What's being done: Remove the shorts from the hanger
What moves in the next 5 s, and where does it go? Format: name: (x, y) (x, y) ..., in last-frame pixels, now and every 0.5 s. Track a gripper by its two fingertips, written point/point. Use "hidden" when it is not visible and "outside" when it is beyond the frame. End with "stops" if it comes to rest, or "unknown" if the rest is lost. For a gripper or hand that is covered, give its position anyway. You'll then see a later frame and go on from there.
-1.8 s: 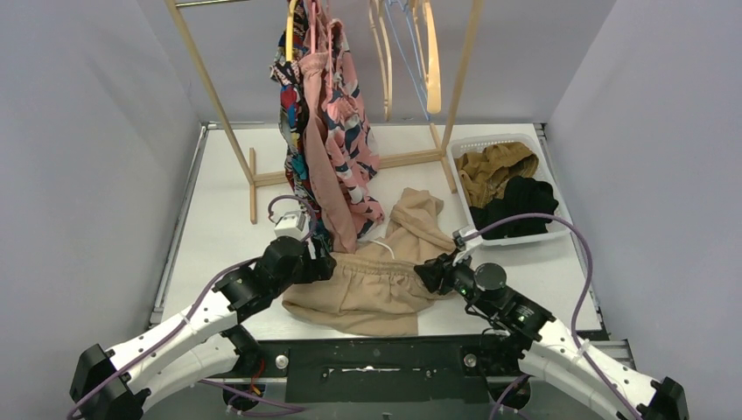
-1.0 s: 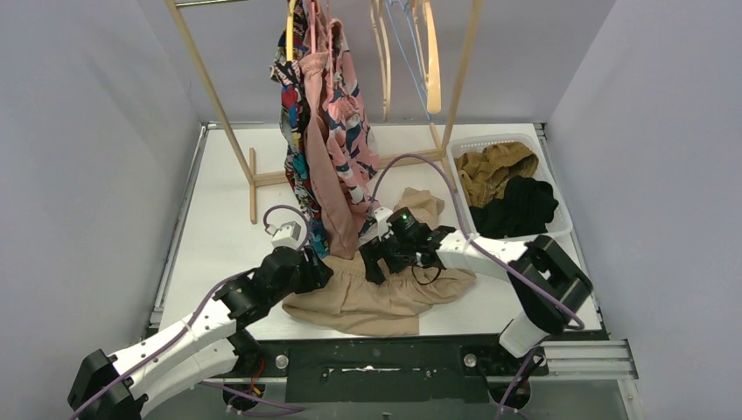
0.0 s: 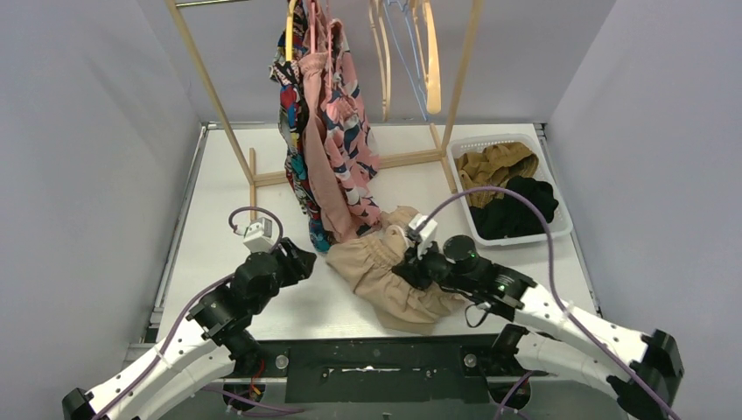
tan shorts: (393, 271) (438, 240) (482, 201) (522, 154) (511, 147) (499, 169) (493, 176) stops
robot's left gripper: (299, 256)/(312, 253) (292, 253)/(316, 249) (289, 250)/(317, 245) (287, 247)/(315, 243) (285, 246)/(313, 242) (284, 246)/(313, 242) (279, 240)/(309, 236) (277, 226)/(308, 222) (278, 221)/(308, 215) (337, 185)/(359, 191) (339, 138)/(365, 139)
robot's right gripper: (395, 266)/(396, 264) (444, 228)/(446, 227) (485, 180)/(488, 180) (561, 103)/(563, 103) (531, 105)/(533, 106) (513, 133)/(514, 134) (488, 174)/(490, 174) (508, 146)/(519, 150) (482, 190)/(493, 194) (463, 195)/(479, 200) (467, 204)/(485, 209)

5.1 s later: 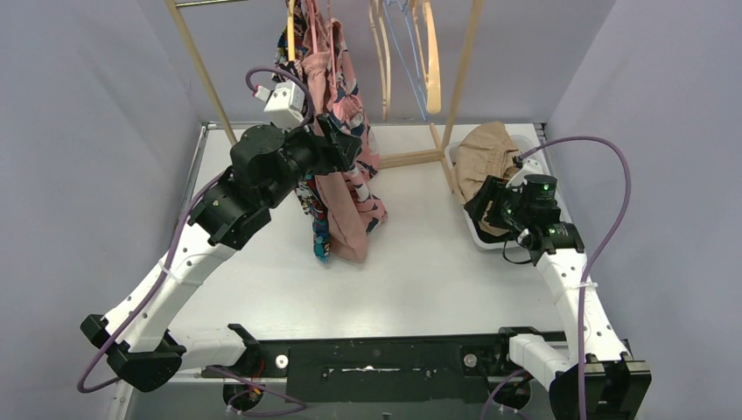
pink and navy patterned shorts: (352, 135) (352, 135) (352, 132) (352, 131) (353, 128) (358, 126) (360, 126) (363, 122) (358, 138) (354, 187) (352, 220)
thin pink wire hanger: (330, 49) (330, 49) (330, 49) (331, 48) (337, 44) (345, 43) (347, 46) (346, 51) (341, 71) (339, 130) (350, 205)
robot's left gripper: (332, 138)/(357, 139) (328, 125)/(355, 124) (324, 115)/(332, 115) (326, 101)/(343, 100) (335, 100)/(342, 100) (337, 102)/(338, 102) (337, 96)/(337, 96) (334, 92)/(334, 92) (326, 112)/(326, 112) (315, 171)/(315, 172) (312, 242)/(312, 242)
robot's right gripper: (469, 206)/(487, 210) (470, 208)/(490, 213) (473, 211)/(494, 215) (474, 214)/(495, 218) (475, 215)/(496, 218) (475, 216)/(496, 219) (476, 217)/(498, 220) (476, 216)/(498, 219) (476, 216)/(498, 220) (469, 210)/(490, 215) (460, 179)/(478, 180)

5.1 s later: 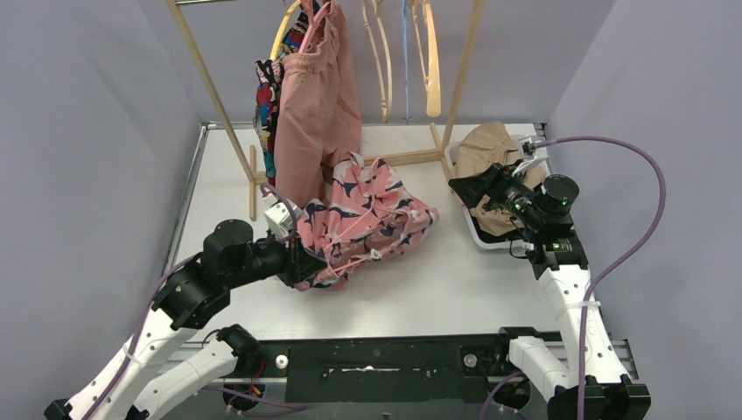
pink and navy patterned shorts: (362, 225) (380, 242) (392, 256) (391, 266) (390, 267) (389, 267) (381, 265) (375, 265) stops
thin pink wire hanger: (363, 225) (384, 235) (399, 243) (403, 248) (406, 247) (407, 246) (397, 242) (391, 237) (386, 233) (383, 226) (369, 219)
robot's left gripper: (326, 260)/(326, 260) (346, 266)/(346, 266) (344, 259)/(348, 264) (346, 237)/(359, 252) (389, 252)/(394, 261) (385, 240)/(391, 247) (376, 237)/(382, 244) (364, 231)/(371, 238) (356, 226)/(364, 232) (355, 226)/(363, 232) (339, 221)/(348, 226)
robot's right gripper: (452, 180)/(468, 177) (407, 236)/(416, 220) (412, 236)/(412, 236) (413, 244)/(413, 243) (411, 247)/(412, 246) (414, 243)/(415, 239) (415, 245)/(422, 230) (424, 226)/(440, 213) (418, 236)/(429, 227) (413, 235)/(417, 231) (441, 217)/(441, 216)

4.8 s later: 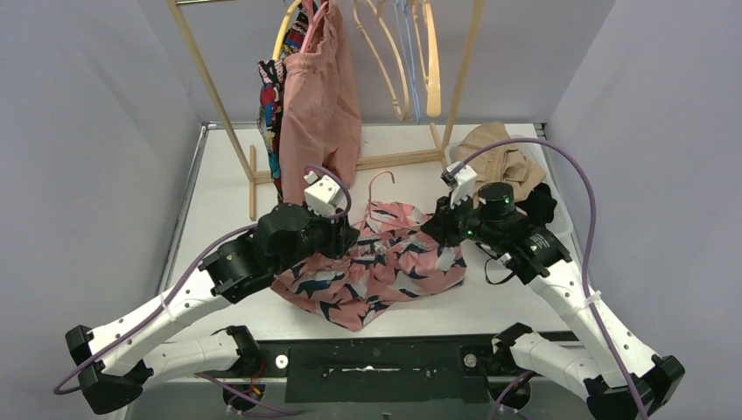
pink and navy patterned shorts: (370, 266) (380, 265) (390, 266) stops
thin pink wire hanger: (378, 220) (353, 216) (330, 218) (332, 225) (333, 230) (334, 231) (355, 226) (387, 220) (407, 235) (412, 238) (414, 239)
robot's left gripper: (348, 223)/(356, 228) (331, 219)/(340, 223) (341, 224)/(341, 224) (344, 229)/(344, 229) (336, 238)/(337, 239) (333, 236)/(334, 237) (334, 236)/(337, 237) (351, 235)/(364, 239) (389, 261)/(401, 258) (397, 261)/(406, 255) (397, 262)/(399, 260)
robot's right gripper: (425, 225)/(426, 225) (448, 217)/(449, 217) (448, 223)/(450, 223) (432, 228)/(446, 221) (387, 257)/(398, 250) (383, 256)/(388, 253) (390, 232)/(390, 231) (413, 226)/(414, 226) (430, 258)/(431, 258) stops

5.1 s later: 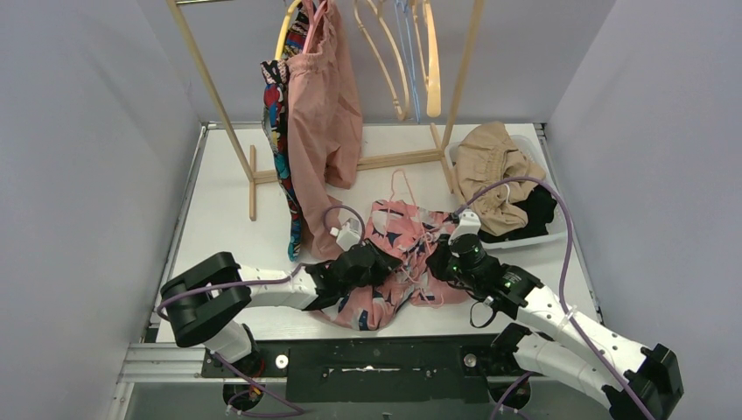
thin pink wire hanger: (414, 239) (412, 225) (409, 212) (400, 218) (393, 219) (393, 218) (395, 218) (399, 216) (406, 213) (414, 210) (413, 209)
robot's left gripper: (398, 260)/(399, 260) (406, 252)/(406, 252) (391, 245)/(391, 245) (371, 247)/(371, 247) (360, 242)/(360, 242) (359, 242)/(359, 242) (357, 240)/(357, 240) (323, 244)/(348, 254) (342, 268)/(361, 280) (365, 275)/(371, 282) (369, 279)/(369, 279)
robot's right gripper: (430, 260)/(430, 260) (435, 260)/(444, 260) (435, 240)/(452, 240) (405, 202)/(421, 208) (409, 184)/(421, 194) (407, 182)/(412, 191) (391, 192)/(391, 192) (407, 185)/(407, 185) (417, 180)/(417, 181) (420, 176)/(420, 176) (420, 175)/(420, 176)

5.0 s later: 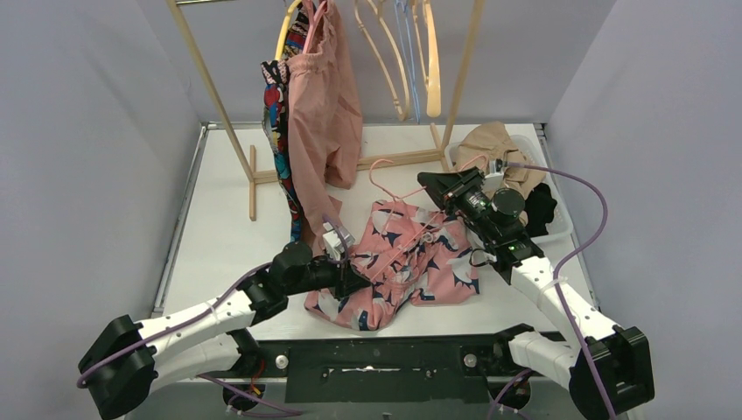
thin pink wire hanger: (413, 209) (377, 179) (381, 173) (382, 174) (389, 180) (391, 181) (389, 182) (374, 173) (360, 151) (349, 107) (348, 72)
robot's left gripper: (369, 279)/(369, 279) (353, 263)/(353, 263) (355, 255)/(355, 255) (354, 259)/(354, 259) (348, 258)/(354, 261) (346, 256)/(355, 261) (349, 245)/(349, 245) (342, 240)/(342, 240) (330, 212)/(330, 212) (327, 173)/(327, 173) (330, 139)/(330, 139)
robot's right gripper: (420, 175)/(420, 176) (423, 175)/(426, 186) (379, 196)/(391, 198) (358, 207)/(369, 207) (366, 203)/(367, 203) (368, 196)/(368, 196) (365, 198)/(365, 198) (365, 196)/(370, 202) (413, 185)/(420, 194) (443, 187)/(453, 200) (442, 189)/(452, 202)

